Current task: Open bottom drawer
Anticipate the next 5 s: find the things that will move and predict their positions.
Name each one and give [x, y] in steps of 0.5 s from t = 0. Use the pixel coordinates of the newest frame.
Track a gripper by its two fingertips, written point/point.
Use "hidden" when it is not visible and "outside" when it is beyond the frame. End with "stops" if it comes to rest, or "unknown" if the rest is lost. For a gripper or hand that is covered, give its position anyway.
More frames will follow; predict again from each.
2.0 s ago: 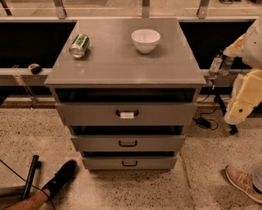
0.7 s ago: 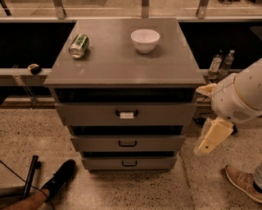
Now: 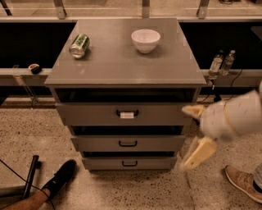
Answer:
robot gripper: [183, 109]/[183, 168] [166, 120]/[164, 178] [159, 126]/[157, 183] [156, 132]/[156, 187] [152, 141]/[154, 194] [150, 145]/[156, 194] [149, 148]/[158, 193] [146, 152]/[158, 195] [145, 156]/[160, 197] [146, 160]/[163, 199] [148, 161]/[163, 199]

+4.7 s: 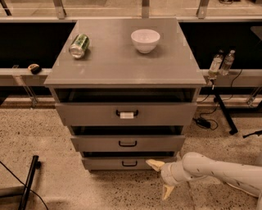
grey drawer with black handle: [129, 161] [129, 161] [129, 161] [129, 161] [129, 161] [129, 161] [129, 161] [129, 161] [129, 163] [129, 166] [129, 168]
robot gripper: [147, 161]/[164, 199] [149, 161]/[162, 198] [152, 160]/[161, 196] [154, 158]/[160, 192] [156, 153]/[160, 186] [157, 152]/[160, 183] [155, 153]/[157, 180] [152, 154]/[154, 179] [150, 157]/[154, 183] [145, 160]/[153, 191] [142, 164]/[153, 197]

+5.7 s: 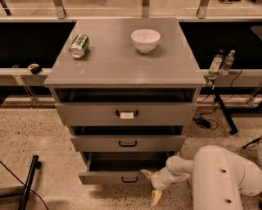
grey drawer with black handle: [129, 169] [129, 171] [129, 173] [129, 173] [129, 173] [129, 173] [129, 173] [129, 173] [129, 173] [129, 173] [129, 175]
robot gripper: [141, 171]/[152, 205] [142, 174]/[155, 205] [142, 172]/[156, 206] [142, 169]/[154, 201] [142, 167]/[151, 196] [145, 172]/[148, 183] [149, 172]/[149, 174] [150, 169]/[151, 171] [153, 170]/[154, 172] [155, 174]/[156, 176] [155, 177]/[156, 179]

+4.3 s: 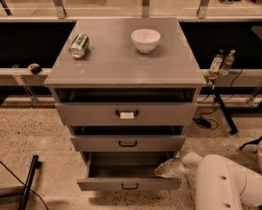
grey drawer with black handle: [129, 173] [129, 175] [129, 177] [129, 179] [129, 181] stops
robot gripper: [155, 173]/[156, 175] [155, 176]/[156, 178] [155, 179]/[156, 181] [155, 183]/[156, 185] [154, 188]/[155, 190] [151, 194]/[152, 196] [150, 196]/[152, 198] [150, 196]/[151, 198] [150, 197]/[152, 199] [152, 198]/[153, 200] [152, 191]/[160, 205]

